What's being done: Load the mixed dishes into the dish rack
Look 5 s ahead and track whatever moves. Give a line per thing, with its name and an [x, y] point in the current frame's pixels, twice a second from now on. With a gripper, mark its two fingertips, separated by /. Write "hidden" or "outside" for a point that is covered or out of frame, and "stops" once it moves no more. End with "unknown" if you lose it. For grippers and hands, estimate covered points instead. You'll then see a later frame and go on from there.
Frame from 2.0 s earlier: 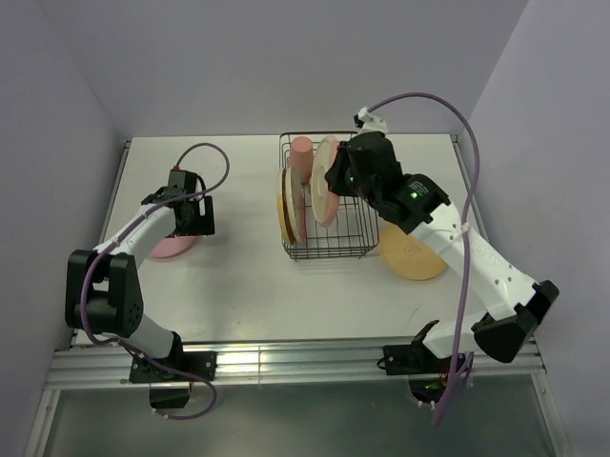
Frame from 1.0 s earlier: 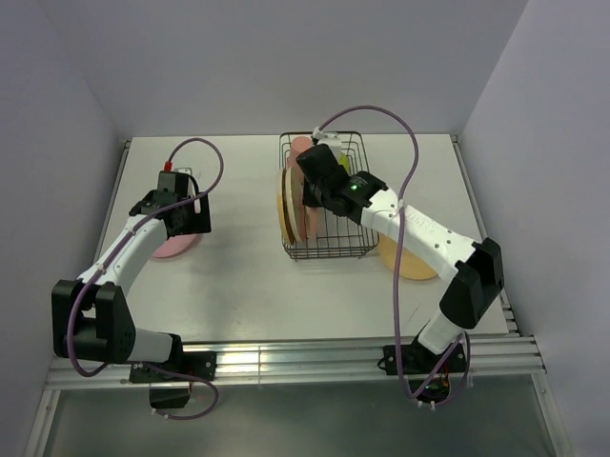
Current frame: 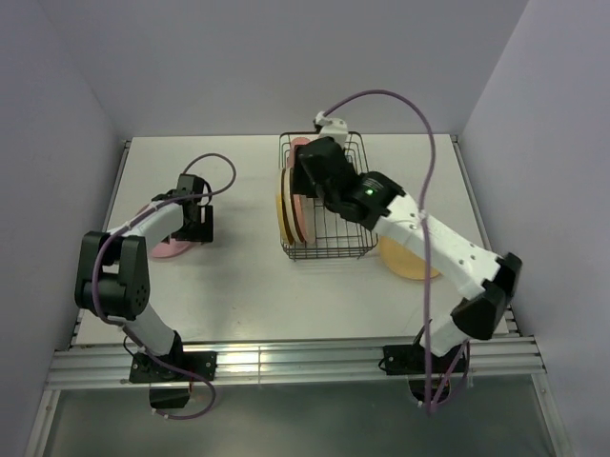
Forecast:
pink plate: [165, 228] [160, 227] [176, 195] [198, 172] [260, 198] [242, 121] [218, 72] [228, 51] [244, 50] [261, 52] [301, 57]
robot's left gripper: [169, 242]/[201, 242] [182, 241]/[190, 241] [185, 234]/[185, 234] [225, 170]/[225, 170] [235, 197]/[234, 197] [202, 135]/[202, 135] [164, 90]/[164, 90] [177, 65]/[176, 65] [173, 48]/[173, 48] [205, 67]/[204, 67] [231, 127]/[185, 125]
robot's right gripper: [296, 176]/[318, 176] [353, 167]/[374, 171] [350, 181]/[371, 180] [338, 194]/[355, 189] [323, 208]/[338, 200] [340, 166]/[330, 176] [350, 99]/[318, 111] [342, 55]/[300, 62] [342, 64]/[302, 73] [303, 32]/[288, 35] [330, 48]/[325, 51]

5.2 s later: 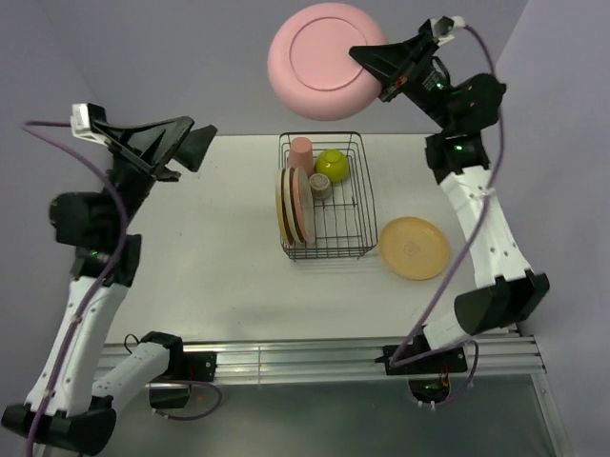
pink plate: [328, 62] [337, 174] [336, 195] [327, 197] [324, 200] [326, 202] stops
robot's left gripper: [212, 126]/[190, 117] [197, 193]/[218, 176] [198, 207]/[220, 191] [200, 215]/[223, 199] [200, 218]/[222, 203] [201, 221]/[223, 206] [205, 224]/[226, 209] [204, 227]/[225, 213] [212, 225]/[233, 211] [212, 231]/[233, 218] [217, 239]/[236, 228]
robot's right gripper: [348, 51]/[345, 54] [332, 159]/[336, 160] [326, 191]/[331, 191] [315, 192]/[319, 192] [312, 196]/[317, 197] [306, 202]/[330, 202] [313, 191]/[337, 191] [355, 206]/[381, 207] [391, 260]/[416, 262] [389, 249]/[417, 236] [411, 281]/[432, 264]

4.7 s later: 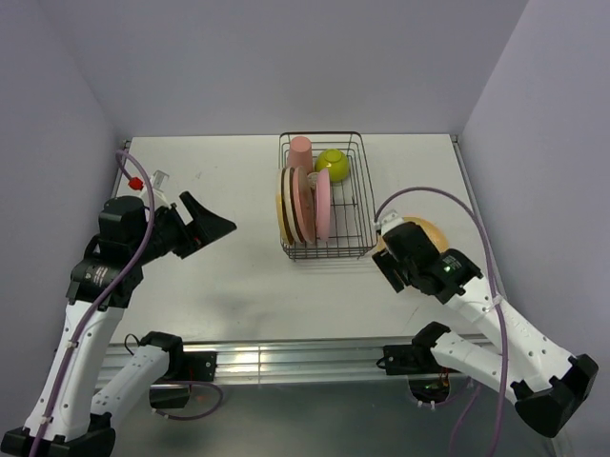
yellow-orange plate: [414, 248] [414, 248] [414, 248] [414, 248] [436, 197] [462, 136] [425, 136] [351, 173] [351, 191] [348, 200] [346, 202]
robot's left gripper: [214, 236]/[234, 224] [216, 240]/[235, 229] [212, 246]/[231, 236] [211, 249]/[231, 240] stops
robot's right gripper: [399, 275]/[424, 258] [408, 277]/[428, 260] [396, 277]/[411, 261] [391, 278]/[403, 265] [410, 267]/[410, 267] [431, 185]/[431, 185] [376, 134]/[376, 134] [357, 167]/[357, 167] [360, 186]/[360, 186] [357, 192]/[357, 192] [354, 195]/[354, 195]

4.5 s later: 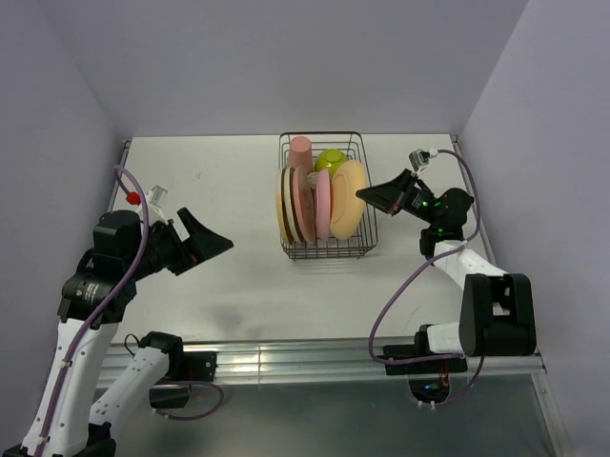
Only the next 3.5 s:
yellow-orange plate: [348, 200] [345, 202] [343, 205] [341, 207] [340, 207] [335, 204] stops
robot's left gripper: [210, 254]/[231, 242] [211, 253]/[232, 240] [212, 249]/[233, 235] [212, 248]/[233, 234] [211, 251]/[231, 237] [209, 252]/[231, 237] [215, 268]/[233, 253] [235, 278]/[236, 263]
robot's right gripper: [357, 192]/[357, 192] [352, 195]/[352, 195] [333, 194]/[343, 198] [342, 193]/[342, 193] [336, 196]/[338, 197] [326, 192]/[347, 197] [362, 206]/[389, 208] [368, 264]/[382, 261]

